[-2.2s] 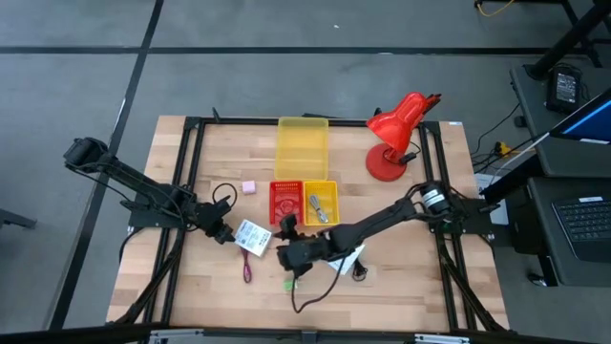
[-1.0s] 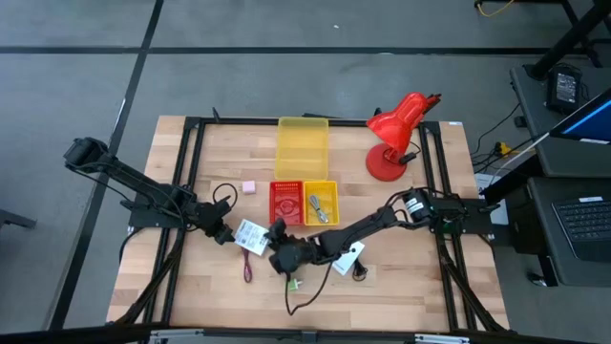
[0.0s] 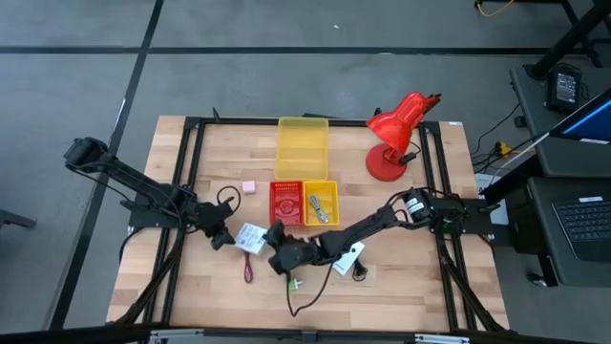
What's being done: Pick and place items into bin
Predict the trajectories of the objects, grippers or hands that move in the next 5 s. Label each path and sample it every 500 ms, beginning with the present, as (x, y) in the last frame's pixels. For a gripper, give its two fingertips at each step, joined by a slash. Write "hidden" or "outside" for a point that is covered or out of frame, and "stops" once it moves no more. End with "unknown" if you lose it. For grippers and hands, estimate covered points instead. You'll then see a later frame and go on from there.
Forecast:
white labelled box: (252, 239) (255, 241) (263, 237) (279, 224) (284, 213) (286, 203) (288, 195) stops
robot's left gripper: (234, 242)/(235, 244) (237, 242)/(238, 245) (246, 236)/(245, 239) (254, 216)/(253, 221) (261, 215)/(261, 216) (266, 219)/(266, 219) stops
robot's right gripper: (264, 237)/(264, 236) (265, 241)/(265, 240) (275, 240)/(274, 239) (295, 227)/(295, 226) (302, 203)/(302, 201) (303, 199)/(303, 198) (300, 197)/(301, 196) (298, 197)/(298, 195) stops

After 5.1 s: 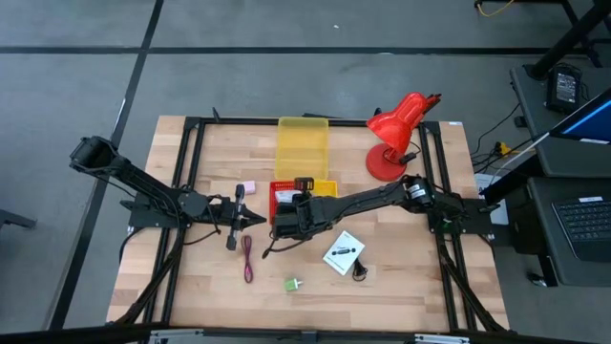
robot's left gripper: (267, 220)/(267, 221) (267, 221)/(267, 221) (267, 221)/(267, 221) (267, 221)/(267, 221) (266, 225)/(266, 225) (267, 219)/(267, 220) (270, 206)/(270, 206) (263, 198)/(264, 201) (258, 189)/(260, 202) (256, 185)/(259, 201) (249, 181)/(253, 195)
robot's right gripper: (296, 201)/(296, 198) (296, 204)/(296, 199) (292, 212)/(292, 206) (290, 211)/(290, 205) (295, 208)/(295, 208) (310, 201)/(310, 201) (324, 199)/(324, 199) (330, 205)/(330, 205) (330, 205)/(330, 205) stops

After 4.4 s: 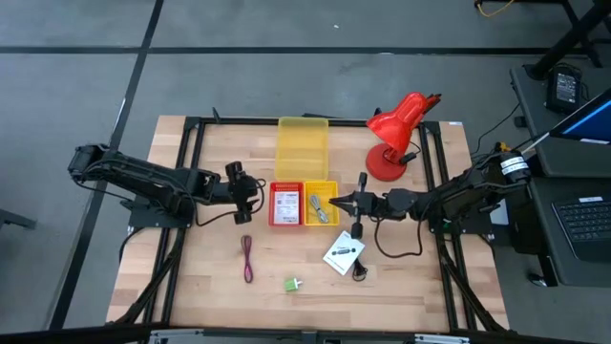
pink charger cube: hidden (248, 187) (248, 187) hidden hidden hidden hidden (249, 177) (254, 179) (260, 178) (265, 178)
robot's left gripper: (256, 184)/(259, 199) (250, 182)/(254, 196) (248, 178)/(252, 192) (246, 182)/(248, 196) (249, 185)/(251, 199) (249, 187)/(250, 197) (250, 179)/(252, 190) (251, 171)/(253, 183) (257, 178)/(256, 190) (259, 186)/(257, 199) (266, 180)/(266, 193)

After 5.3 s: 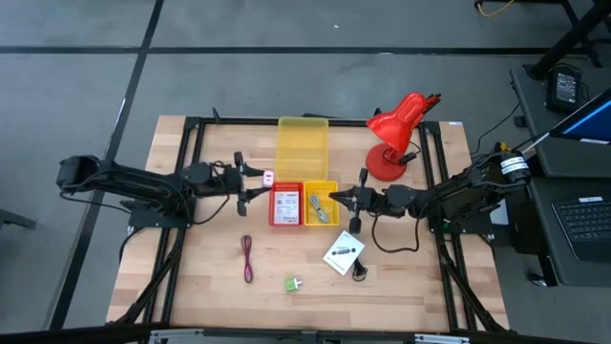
pink charger cube: (268, 178) (280, 171) (294, 159) (299, 151) hidden hidden hidden (300, 161) stops
robot's left gripper: (270, 175)/(272, 187) (280, 169)/(283, 181) (297, 154)/(301, 165) (296, 143)/(299, 154) (296, 141)/(299, 152) (299, 154)/(301, 164) (298, 154)/(300, 165) (298, 152)/(300, 163) (306, 158)/(306, 165) (290, 187)/(289, 188) (276, 222)/(276, 222)

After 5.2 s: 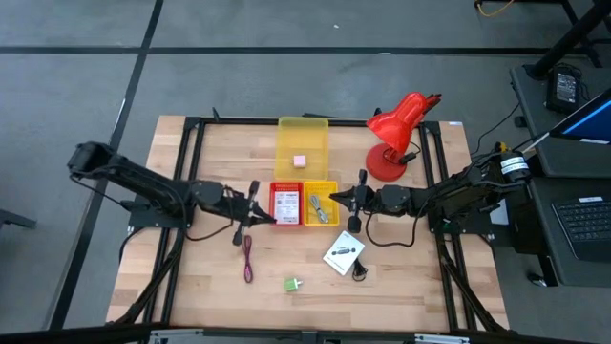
robot's left gripper: (277, 222)/(277, 222) (276, 233)/(276, 233) (277, 235)/(277, 235) (276, 236)/(276, 236) (276, 236)/(276, 236) (275, 238)/(275, 239) (273, 242)/(273, 242) (257, 234)/(257, 234) (247, 244)/(247, 244) stops
robot's right gripper: (330, 196)/(330, 196) (326, 197)/(326, 197) (334, 210)/(334, 210) (337, 221)/(337, 221) (346, 226)/(346, 226) (353, 230)/(353, 230) (359, 226)/(359, 226) stops

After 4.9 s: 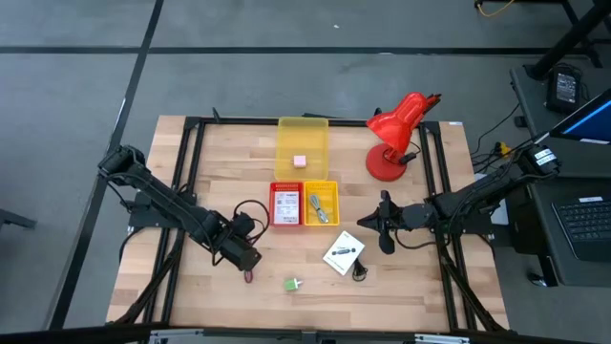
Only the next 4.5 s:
coiled magenta cable: (247, 259) (247, 259) hidden hidden hidden hidden (259, 251) (272, 244) (286, 245) (287, 241)
robot's left gripper: (245, 246)/(245, 246) (243, 243)/(249, 249) (237, 251)/(249, 256) (242, 259)/(254, 262) (247, 261)/(249, 262) (250, 259)/(251, 260) (256, 252)/(256, 252) (273, 245)/(273, 245) (290, 245)/(289, 245) (291, 240)/(291, 241)

